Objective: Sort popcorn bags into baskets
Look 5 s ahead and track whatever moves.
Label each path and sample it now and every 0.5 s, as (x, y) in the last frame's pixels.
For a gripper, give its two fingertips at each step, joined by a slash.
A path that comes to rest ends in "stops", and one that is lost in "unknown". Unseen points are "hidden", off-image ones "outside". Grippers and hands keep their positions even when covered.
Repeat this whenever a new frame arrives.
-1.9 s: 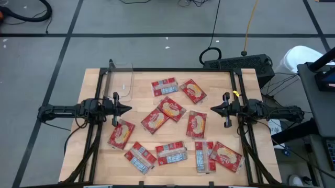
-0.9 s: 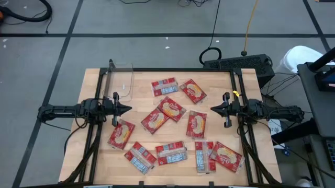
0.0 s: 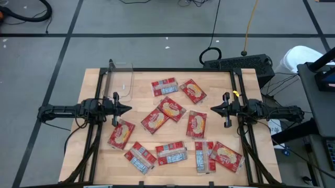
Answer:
robot's left gripper: (132, 108)/(132, 108) (132, 108)/(132, 108) (132, 108)/(132, 108) (132, 108)/(132, 108) (132, 108)/(132, 108) (132, 108)/(132, 108) (131, 106)/(131, 106) (129, 97)/(129, 97) (147, 98)/(147, 99) (157, 100)/(157, 100) (159, 98)/(159, 98)
robot's right gripper: (211, 109)/(211, 109) (211, 109)/(211, 109) (211, 109)/(211, 109) (211, 107)/(211, 107) (216, 98)/(216, 98) (203, 94)/(203, 94) (196, 94)/(196, 94) (199, 99)/(199, 98) (198, 106)/(200, 99) (194, 104)/(195, 97) (194, 98)/(194, 98)

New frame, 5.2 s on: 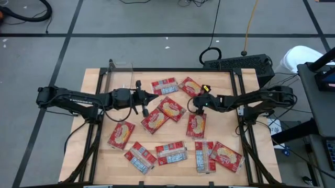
red popcorn bag: (192, 88) (192, 88) (191, 87) (188, 84) (188, 84) (188, 84) (186, 83) (187, 83) (186, 83) (186, 84) (185, 86)
robot's left gripper: (159, 95)/(159, 96) (162, 94)/(162, 94) (163, 94)/(163, 94) (162, 93)/(163, 93) (164, 90)/(165, 92) (164, 86)/(165, 90) (163, 86)/(165, 90) (162, 85)/(164, 88) (169, 87)/(171, 93) (181, 87)/(182, 95) (182, 86)/(183, 93)
robot's right gripper: (193, 96)/(193, 96) (201, 100)/(201, 97) (197, 99)/(196, 94) (192, 92)/(192, 92) (190, 95)/(190, 94) (191, 97)/(192, 91) (185, 93)/(185, 91) (184, 87)/(184, 87) stops

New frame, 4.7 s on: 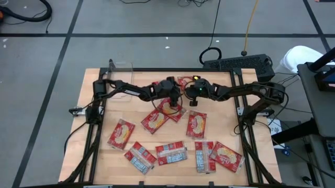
red popcorn bag: (186, 84) (185, 88) (186, 86) (185, 88) (184, 90) (182, 92) (181, 95) stops
robot's left gripper: (181, 86)/(182, 94) (183, 88)/(184, 91) (180, 86)/(180, 87) (179, 90)/(179, 91) (180, 92)/(180, 93) (169, 87)/(169, 96) (172, 89)/(173, 98) (172, 91)/(172, 96) (173, 89)/(173, 95) (173, 90)/(173, 91) (172, 94)/(171, 94)
robot's right gripper: (184, 89)/(184, 89) (184, 90)/(184, 90) (193, 85)/(194, 82) (190, 92)/(193, 85) (183, 95)/(184, 90) (182, 92)/(182, 91) (180, 93)/(180, 93) (180, 93)/(180, 93) (180, 92)/(180, 92) (180, 92)/(180, 92) (180, 93)/(181, 88)

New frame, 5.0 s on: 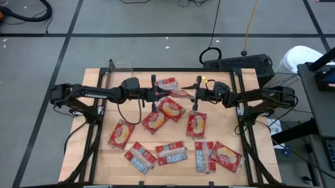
red popcorn bag: (180, 94) (163, 87) (148, 77) (139, 68) (133, 62) (125, 67) (117, 79) (113, 84) (114, 86) (119, 88) (120, 88)
robot's left gripper: (172, 94)/(171, 94) (157, 88)/(157, 88) (141, 77)/(141, 78) (135, 71)/(136, 71) (131, 65)/(131, 65) (122, 69)/(123, 70) (116, 78)/(116, 78) (112, 82)/(114, 82) (112, 84)/(114, 84) (116, 80)/(122, 82) (143, 76)/(147, 79)
robot's right gripper: (180, 93)/(181, 88) (181, 93)/(182, 87) (181, 96)/(182, 90) (180, 97)/(182, 91) (181, 98)/(182, 92) (181, 99)/(182, 93) (182, 106)/(182, 100) (184, 111)/(183, 105) (183, 111)/(183, 105) (183, 111)/(183, 105) (183, 101)/(184, 95)

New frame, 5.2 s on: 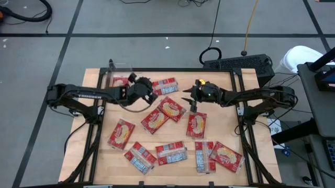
red popcorn bag: (165, 87) (165, 87) (165, 87) (164, 87) (166, 88) (169, 93) (169, 93) (169, 93) (168, 93) (169, 95) (169, 98)
robot's left gripper: (150, 79)/(154, 82) (155, 89)/(158, 93) (157, 96)/(160, 100) (157, 99)/(160, 103) (158, 100)/(160, 105) (157, 103)/(159, 107) (156, 103)/(158, 107) (156, 101)/(158, 105) (155, 100)/(157, 104) (160, 102)/(163, 110) (164, 97)/(167, 104)
robot's right gripper: (181, 97)/(183, 91) (175, 94)/(176, 87) (171, 93)/(172, 86) (172, 94)/(173, 88) (173, 96)/(173, 96) (174, 98)/(174, 98) (179, 99)/(179, 97) (181, 98)/(179, 92) (177, 95)/(177, 95) (178, 91)/(178, 91) (175, 97)/(175, 97)

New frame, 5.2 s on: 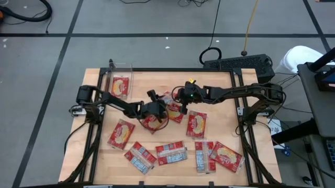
red popcorn bag: (169, 99) (167, 97) (163, 86) (168, 92) (161, 89) (144, 81) (128, 76) (121, 78) (121, 83) (122, 85) (122, 86)
robot's left gripper: (165, 96)/(167, 101) (168, 95)/(169, 96) (161, 85)/(162, 85) (167, 91)/(167, 92) (160, 88)/(160, 88) (143, 79)/(143, 80) (125, 71)/(125, 71) (118, 75)/(119, 75) (119, 80)/(120, 80) (118, 80)/(120, 80) (123, 80)/(126, 81)
robot's right gripper: (175, 98)/(175, 98) (174, 92)/(174, 91) (181, 88)/(183, 82) (177, 99)/(177, 93) (175, 102)/(176, 96) (176, 107)/(176, 101) (176, 115)/(176, 109) stops

